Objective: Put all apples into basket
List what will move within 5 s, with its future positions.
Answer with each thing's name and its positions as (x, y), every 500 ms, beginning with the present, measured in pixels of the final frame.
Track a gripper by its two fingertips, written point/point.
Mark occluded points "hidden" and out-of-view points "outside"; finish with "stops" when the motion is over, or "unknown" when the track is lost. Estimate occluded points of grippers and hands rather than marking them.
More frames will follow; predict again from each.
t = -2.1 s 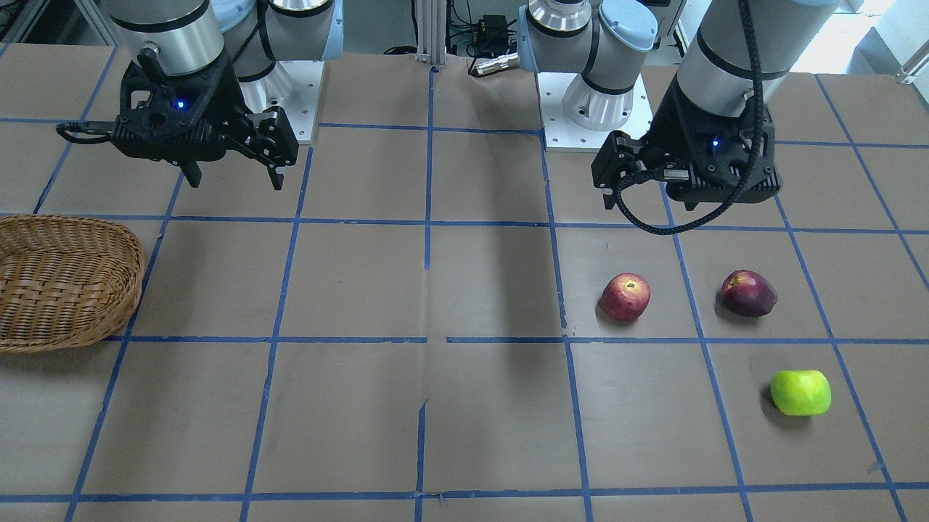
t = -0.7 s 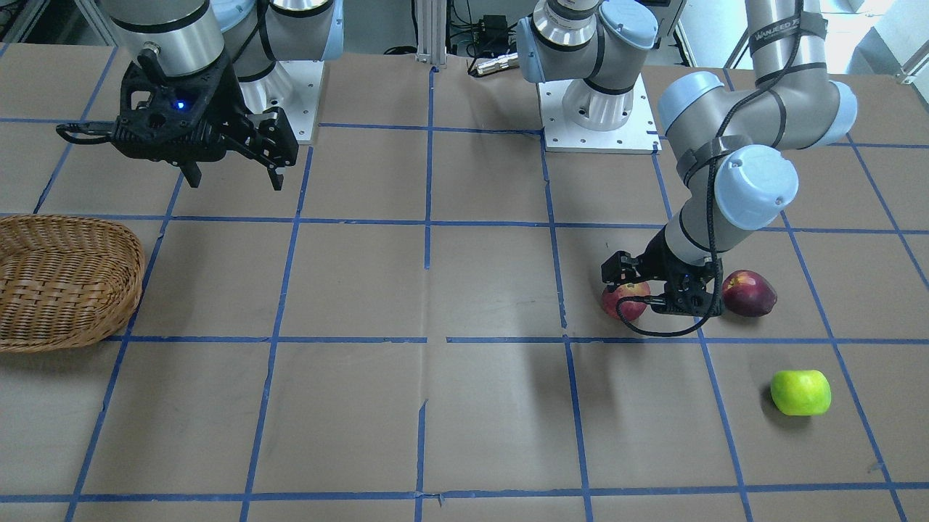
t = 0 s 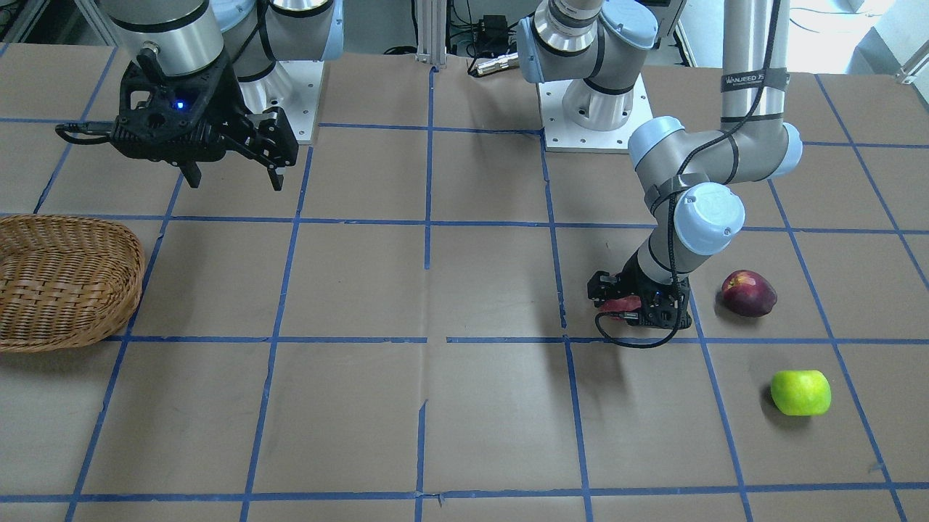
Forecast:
red apple: (626, 297) (604, 315) (553, 323) (498, 329) (443, 335) (443, 335) (443, 335) (443, 335) (443, 335) (333, 324) (224, 313)
dark purple apple: (748, 293) (748, 293) (748, 293) (748, 293) (748, 293) (748, 293) (746, 292) (745, 291) (743, 290) (664, 313) (586, 337)
robot's left gripper: (640, 305)/(596, 302) (622, 321)/(581, 318) (500, 334)/(457, 331) (464, 340)/(416, 340) (537, 344)/(483, 348) (749, 329)/(697, 329) (780, 308)/(732, 307) (766, 302)/(721, 299) (761, 301)/(719, 296) (742, 346)/(697, 335) (647, 362)/(602, 351)
robot's right gripper: (277, 187)/(202, 183) (276, 187)/(201, 183) (276, 187)/(201, 183) (276, 187)/(201, 183) (277, 187)/(202, 184) (315, 215)/(245, 208) (434, 309)/(374, 299) (456, 342)/(403, 332) (466, 342)/(414, 335) (458, 342)/(416, 336) (351, 340)/(304, 331)

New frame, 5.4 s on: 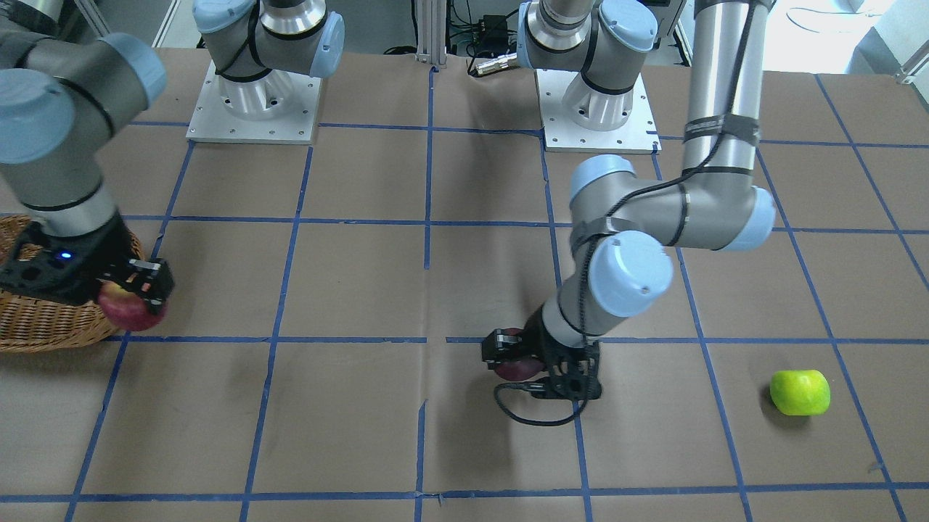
dark purple apple: (518, 357) (477, 347) (436, 338) (424, 335) (424, 335) (424, 335) (424, 335) (426, 336) (412, 341) (356, 346) (145, 327)
robot's left gripper: (544, 365)/(497, 363) (459, 355)/(411, 357) (474, 353)/(421, 360) (647, 365)/(591, 369) (818, 389)/(758, 382) (844, 398)/(787, 388) (826, 399)/(774, 390) (819, 396)/(770, 388) (823, 395)/(774, 388) (830, 396)/(780, 389) (830, 394)/(780, 387)
robot's right gripper: (164, 311)/(114, 301) (14, 282)/outside outside outside (113, 288)/(51, 293) (309, 332)/(250, 334) (428, 324)/(373, 333) (450, 325)/(398, 337) (450, 331)/(400, 342) (394, 342)/(340, 348) (163, 330)/(104, 320)

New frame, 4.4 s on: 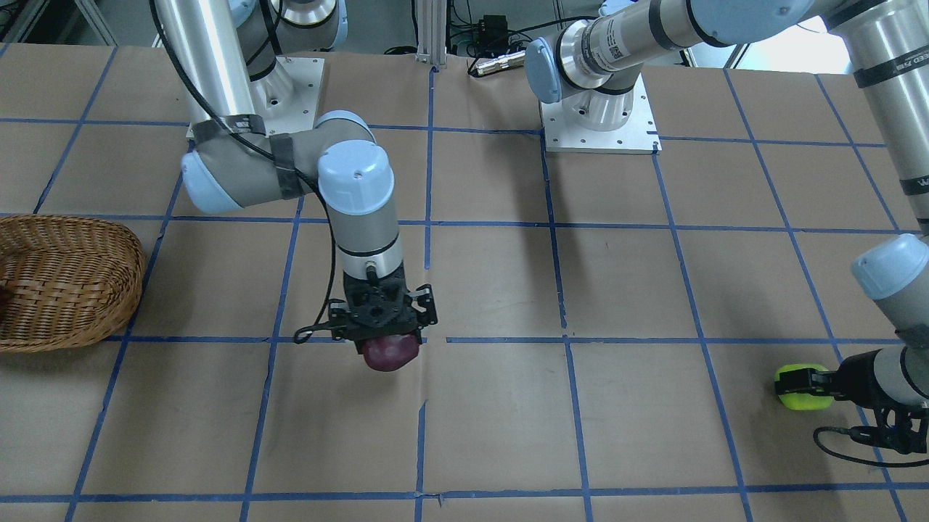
dark purple apple: (389, 348) (168, 332) (4, 293) (15, 297) stops
green apple: (804, 387) (806, 380) (806, 383) (748, 369) (584, 341) (470, 328) (446, 340) (422, 352) (412, 357) (412, 357) (396, 355)
robot's left gripper: (827, 395)/(777, 388) (833, 395)/(782, 388) (826, 393)/(778, 386) (785, 388)/(736, 377) (596, 332)/(546, 328) (474, 341)/(425, 345) (465, 342)/(413, 346) (526, 334)/(469, 337) (635, 261)/(569, 256) (694, 185)/(621, 178) (694, 186)/(622, 180)
robot's right gripper: (412, 340)/(360, 348) (196, 334)/(138, 324) (29, 294)/outside (27, 282)/outside (29, 261)/outside (140, 272)/(75, 271) (265, 289)/(206, 282) (357, 313)/(300, 304) (425, 348)/(368, 340) (435, 358)/(379, 352) (436, 357)/(382, 356)

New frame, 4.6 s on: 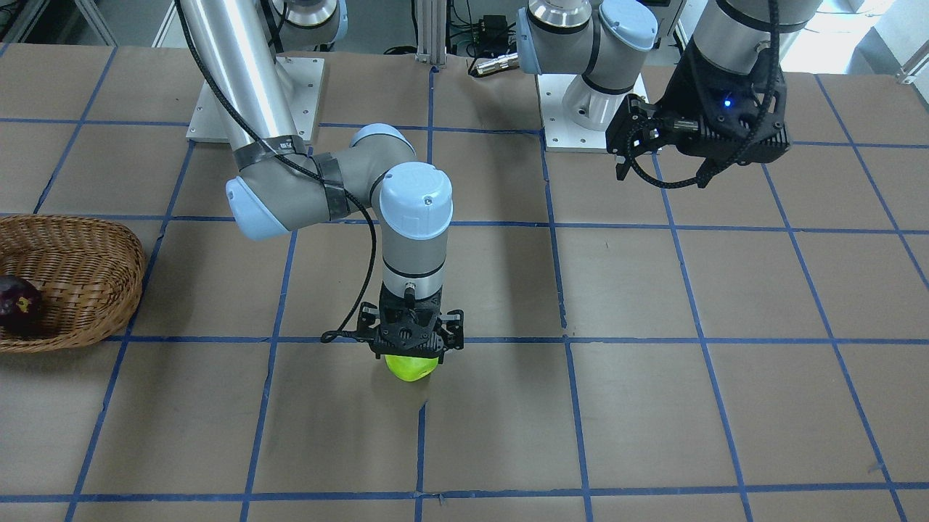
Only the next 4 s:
green apple: (412, 357) (394, 354) (375, 352) (279, 333) (152, 307) (44, 286) (57, 292) (64, 296) (64, 296)
robot's right gripper: (436, 358)/(380, 353) (435, 356)/(382, 356) (423, 356)/(371, 357) (252, 335)/(193, 323) (91, 293)/(32, 290) (74, 288)/(14, 287) (39, 248)/outside (20, 180)/outside (168, 180)/(89, 179)

